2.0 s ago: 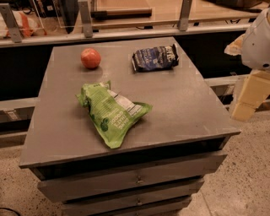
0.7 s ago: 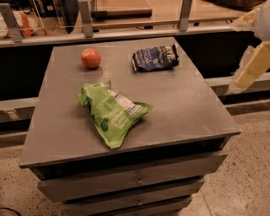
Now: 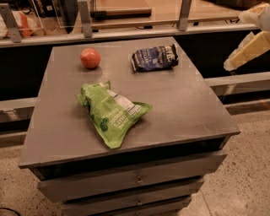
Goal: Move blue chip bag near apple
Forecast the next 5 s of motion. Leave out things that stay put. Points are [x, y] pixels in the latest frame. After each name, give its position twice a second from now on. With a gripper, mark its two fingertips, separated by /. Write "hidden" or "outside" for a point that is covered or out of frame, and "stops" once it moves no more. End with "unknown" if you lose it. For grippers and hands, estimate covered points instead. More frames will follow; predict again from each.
robot gripper: [226, 67]/[240, 16] [207, 68]/[228, 26] [187, 69]/[216, 35] [177, 70]/[209, 37] [175, 68]/[208, 37] [170, 64]/[207, 40] [167, 53]/[203, 38] [164, 55]/[197, 38] [162, 62]/[191, 39] [162, 66]/[189, 41] [160, 67]/[186, 43]

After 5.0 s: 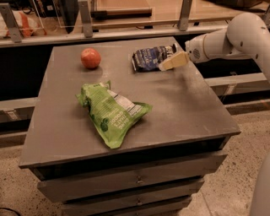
blue chip bag: [155, 58] [155, 58] [153, 59] [150, 59] [149, 59] [146, 57] [140, 54] [129, 52] [121, 52] [119, 56] [118, 58]
robot gripper: [160, 67]/[186, 43] [158, 68]/[184, 46] [159, 67]/[179, 50] [161, 64]/[172, 55] [165, 62]/[167, 58] [161, 57]/[163, 54] [155, 51]/[157, 47] [144, 48]/[147, 45] [136, 48]/[138, 44] [134, 51]/[137, 48] [132, 53]/[135, 49]

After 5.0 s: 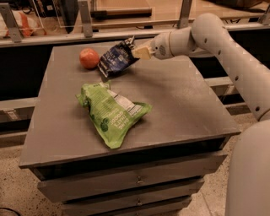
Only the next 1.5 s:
robot gripper: [132, 53]/[135, 49] [131, 57]/[138, 50] [134, 61]/[151, 45] [137, 63]/[161, 41]

